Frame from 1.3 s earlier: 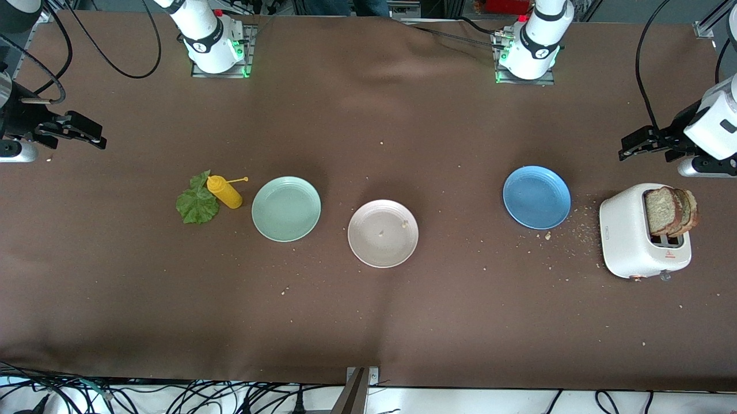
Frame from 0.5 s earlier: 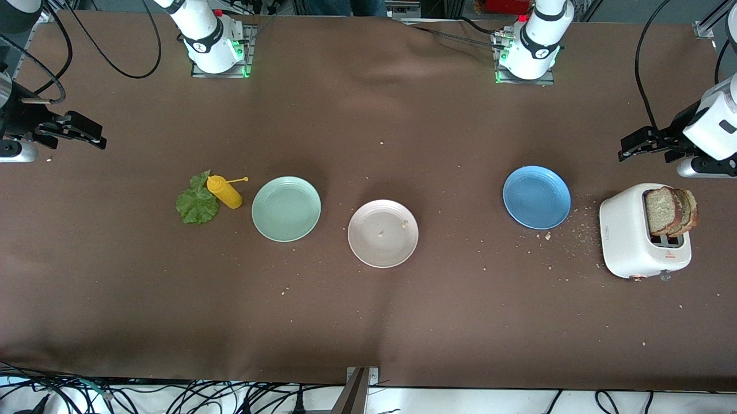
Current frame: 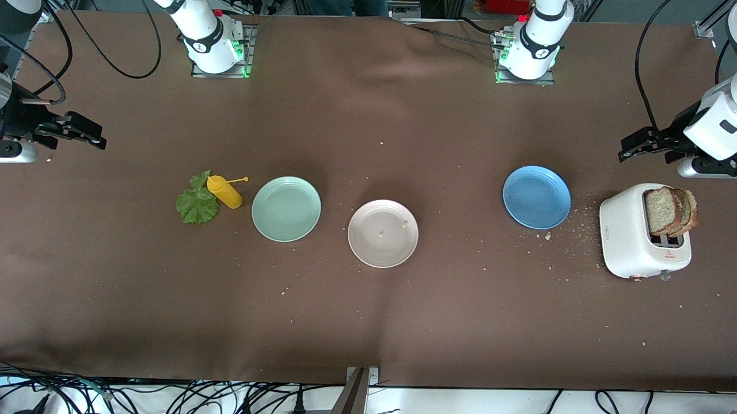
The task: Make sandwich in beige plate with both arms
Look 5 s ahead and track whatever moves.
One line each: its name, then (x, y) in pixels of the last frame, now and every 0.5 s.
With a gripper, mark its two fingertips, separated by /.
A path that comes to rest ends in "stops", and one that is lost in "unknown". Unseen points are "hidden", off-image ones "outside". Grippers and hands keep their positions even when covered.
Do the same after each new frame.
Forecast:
robot's left gripper: (621, 158)/(663, 159) (621, 158)/(664, 159) (621, 159)/(664, 160) (621, 159)/(664, 160) (621, 159)/(664, 160) (621, 159)/(664, 160) (620, 160)/(663, 161) (620, 160)/(663, 161) (619, 161)/(662, 162) (635, 165)/(677, 168) (654, 195)/(693, 197)
robot's right gripper: (57, 145)/(102, 146) (66, 151)/(110, 150) (73, 161)/(116, 160) (71, 161)/(115, 161) (70, 161)/(114, 160) (73, 152)/(116, 148) (63, 158)/(105, 155) (42, 152)/(88, 151) (37, 145)/(86, 147) (64, 146)/(116, 145) (56, 142)/(100, 148)

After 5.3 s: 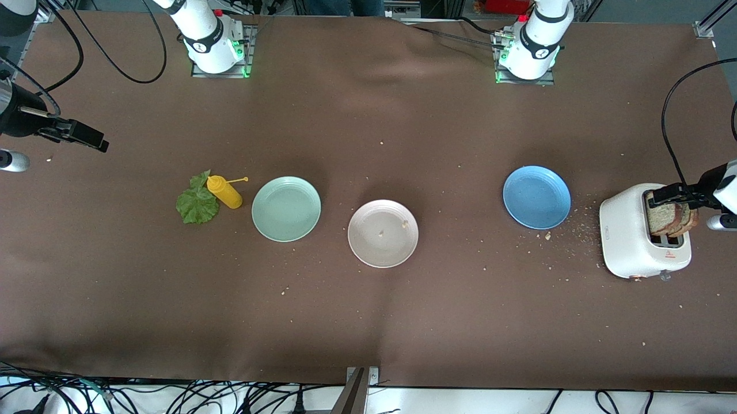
bread slice: (662, 212) (662, 212) (662, 212) (605, 205) (547, 198) (477, 195) (408, 203) (383, 212) (379, 219) (382, 226) (385, 230)
robot's left gripper: (651, 204)/(688, 206) (650, 211)/(686, 212) (653, 215)/(669, 215) (686, 209)/(690, 209) (633, 195)/(635, 195) (477, 201)/(479, 202) (412, 208)/(414, 208) (385, 219)/(387, 219) (388, 227)/(390, 226) (386, 229)/(388, 228) (378, 238)/(389, 234)
robot's right gripper: (61, 139)/(104, 148) (66, 133)/(108, 142) (77, 150)/(118, 150) (107, 164)/(134, 144) (157, 193)/(162, 163) (190, 203)/(186, 172) (207, 209)/(203, 178) (223, 209)/(220, 179) (232, 199)/(230, 178) (231, 196)/(231, 190) (227, 200)/(227, 198)

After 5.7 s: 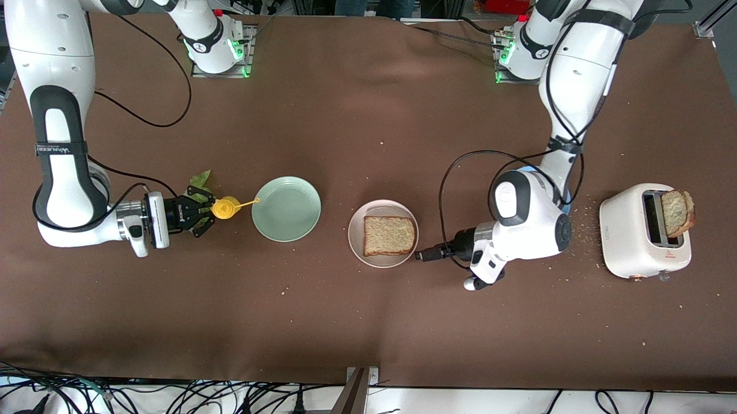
yellow mustard bottle: (226, 207) (245, 213) (292, 223) (304, 212) (314, 202) (315, 202) (312, 209) (304, 217) (279, 212) (245, 199) (229, 190)
robot's left gripper: (415, 255)/(436, 247) (505, 248)/(533, 241) (576, 238)/(609, 229) (592, 228)/(627, 221) (612, 221)/(650, 214) (617, 218)/(656, 210) stops
robot's right gripper: (231, 207)/(231, 205) (248, 213)/(248, 211) (289, 219)/(289, 217) (305, 210)/(306, 209) (313, 206)/(314, 204) (314, 206)/(315, 204) (306, 209)/(307, 207) (297, 211)/(298, 209) (275, 211)/(275, 209) (247, 198)/(247, 196) (230, 190)/(229, 189)

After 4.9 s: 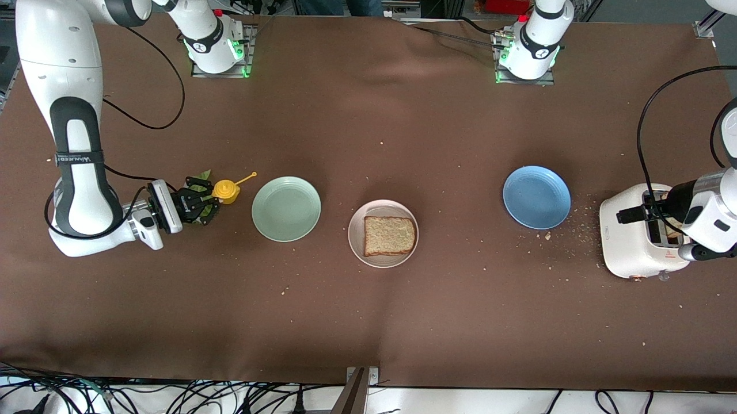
green lettuce leaf: (197, 200) (197, 200) (197, 200) (197, 200) (197, 200) (197, 200) (197, 200) (199, 198) (203, 194) (189, 196) (185, 178)
robot's left gripper: (619, 217)/(657, 210) (619, 217)/(658, 210) (619, 217)/(658, 210) (620, 217)/(659, 210) (621, 217)/(660, 210) (654, 213)/(697, 208) (678, 209)/(719, 206) (670, 212)/(707, 210) (671, 214)/(684, 214) (701, 215)/(705, 215) (719, 200)/(724, 201)
robot's right gripper: (230, 192)/(229, 190) (239, 189)/(239, 187) (239, 193)/(235, 182) (219, 205)/(208, 175) (191, 208)/(187, 177) (174, 222)/(184, 194) (177, 215)/(193, 193) (180, 207)/(197, 191) (188, 199)/(191, 196) (174, 198)/(175, 197) (161, 176)/(162, 175)

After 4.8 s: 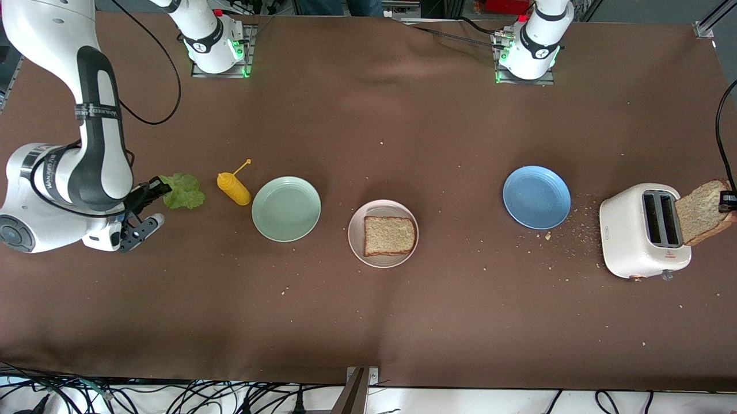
bread slice: (706, 213) (662, 204) (591, 207) (536, 207) (502, 209) (481, 206) (446, 206) (397, 214) (388, 219) (385, 224) (384, 228)
green lettuce leaf: (181, 191) (190, 157) (272, 160) (349, 204) (381, 232) (387, 236) stops
robot's left gripper: (721, 207)/(725, 207) (679, 199)/(683, 200) (605, 204)/(609, 205) (544, 207)/(547, 208) (509, 211)/(512, 212) (490, 209)/(493, 209) (458, 207)/(460, 208) (402, 215)/(405, 215) (386, 221)/(388, 221) (387, 228)/(389, 227) (391, 233)/(406, 230)
robot's right gripper: (166, 188)/(167, 188) (172, 155)/(174, 154) (257, 155)/(258, 155) (341, 204)/(342, 205) (373, 236)/(374, 237) (379, 224)/(385, 232) (339, 221)/(359, 241) (277, 211)/(308, 222) (205, 209)/(242, 214) (171, 204)/(209, 206) (141, 188)/(179, 188)

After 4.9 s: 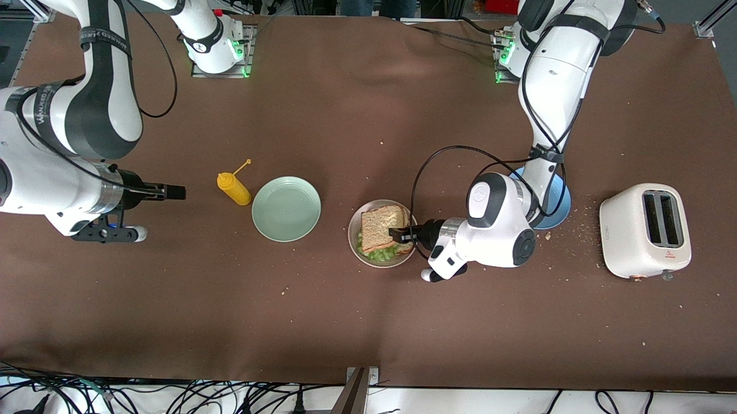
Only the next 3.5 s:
robot's left gripper: (389, 231)/(400, 229) (403, 244)/(427, 237) (472, 257)/(498, 249) (548, 248)/(579, 239) (602, 206)/(643, 205) (609, 162)/(655, 164) (621, 145)/(669, 147) (628, 134)/(674, 135)
robot's right gripper: (145, 193)/(182, 194) (115, 165)/(154, 164) (64, 143)/(107, 145) (61, 144)/(105, 145) (52, 140)/(96, 139) stops

